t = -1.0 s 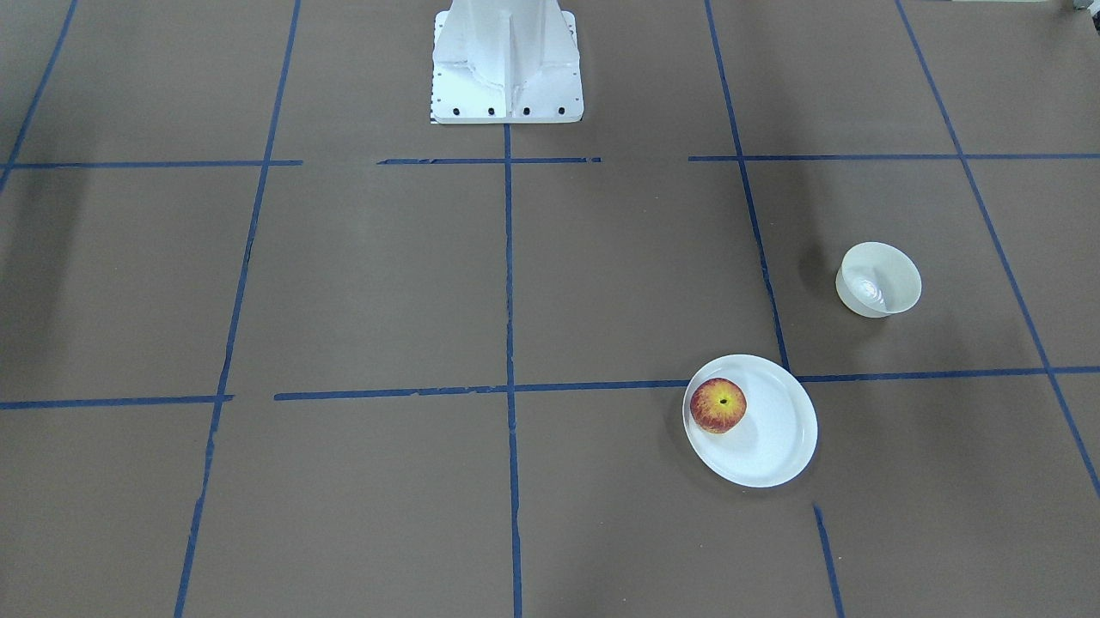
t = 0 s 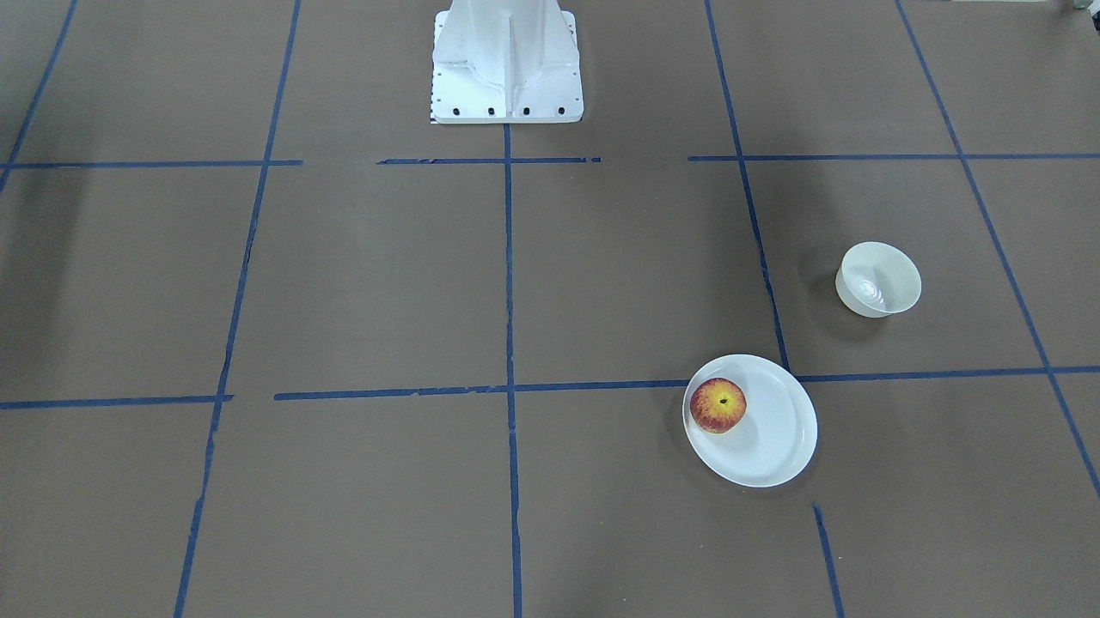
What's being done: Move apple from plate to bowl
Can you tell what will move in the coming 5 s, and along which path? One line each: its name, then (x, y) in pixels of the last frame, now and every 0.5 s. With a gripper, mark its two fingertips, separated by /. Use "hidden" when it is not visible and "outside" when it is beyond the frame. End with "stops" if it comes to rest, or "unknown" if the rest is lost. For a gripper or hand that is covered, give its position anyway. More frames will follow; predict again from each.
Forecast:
red-yellow apple: (718, 405) (718, 405) (718, 405) (718, 405) (718, 405) (718, 405) (718, 405) (753, 389) (796, 366) (835, 326) (874, 286)
robot's left gripper: outside (1048, 248)/(976, 241) (865, 296)/(799, 300) (799, 367)/(738, 378) (759, 401)/(699, 414) (748, 404)/(691, 416) (750, 402)/(693, 413) (743, 402)/(700, 410) (818, 359)/(770, 365) (906, 280)/(861, 283) (905, 268)/(865, 273)

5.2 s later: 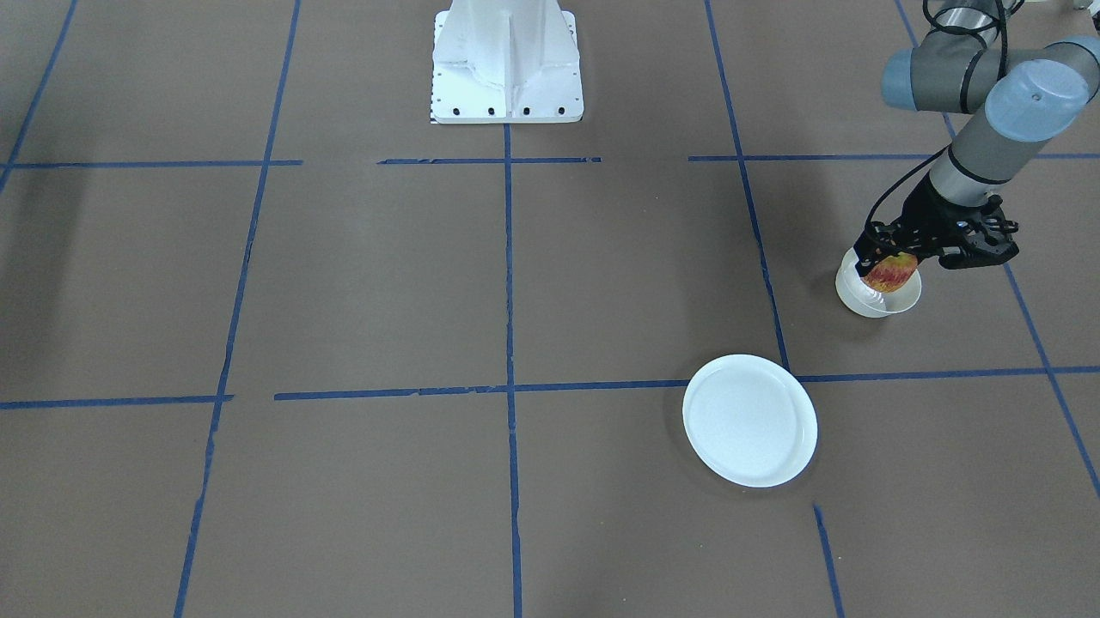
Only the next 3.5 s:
red-yellow apple: (890, 270) (882, 277) (874, 284) stops
robot's left gripper: (899, 269)/(859, 272) (903, 263)/(848, 265) (988, 256)/(923, 245) outside/(1076, 214) outside outside stops

